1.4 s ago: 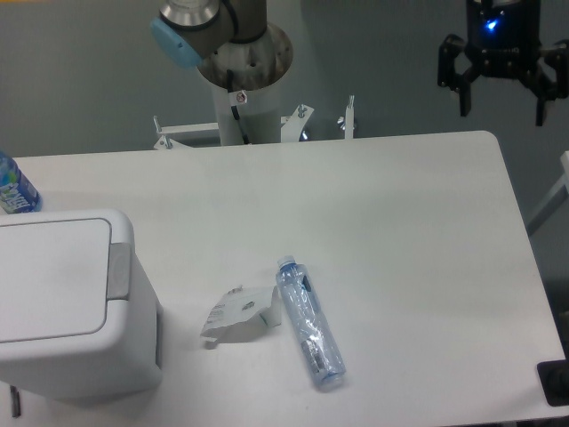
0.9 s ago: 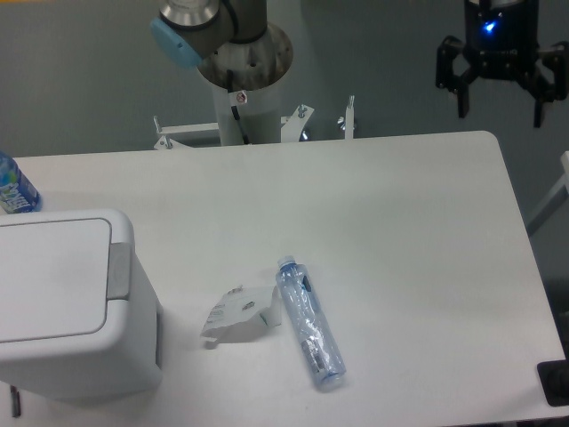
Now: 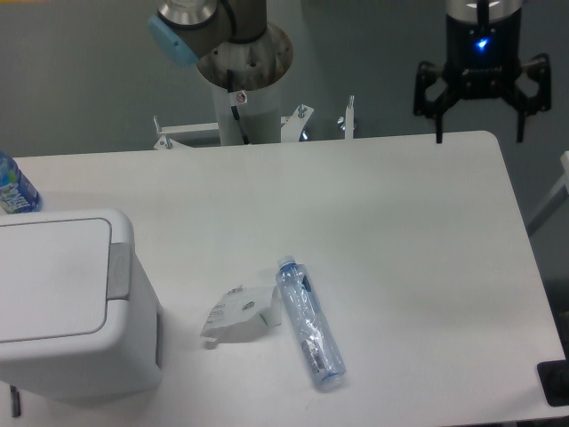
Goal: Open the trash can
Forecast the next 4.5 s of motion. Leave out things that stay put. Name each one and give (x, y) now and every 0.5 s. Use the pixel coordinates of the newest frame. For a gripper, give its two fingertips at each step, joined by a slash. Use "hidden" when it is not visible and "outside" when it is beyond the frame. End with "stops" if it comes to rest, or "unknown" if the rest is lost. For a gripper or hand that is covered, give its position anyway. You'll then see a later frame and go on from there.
white trash can lid: (52, 279) (52, 279) (52, 279) (52, 279) (52, 279) (40, 266) (24, 246) hidden hidden hidden
gripper: (517, 137)/(443, 139) (464, 162)/(392, 170) (347, 218)/(280, 224) (279, 255)/(210, 257) (236, 266)/(167, 266) (208, 270)/(138, 270) (198, 275)/(129, 273) (198, 278)/(129, 278) (197, 280)/(124, 277) (311, 253)/(236, 261)

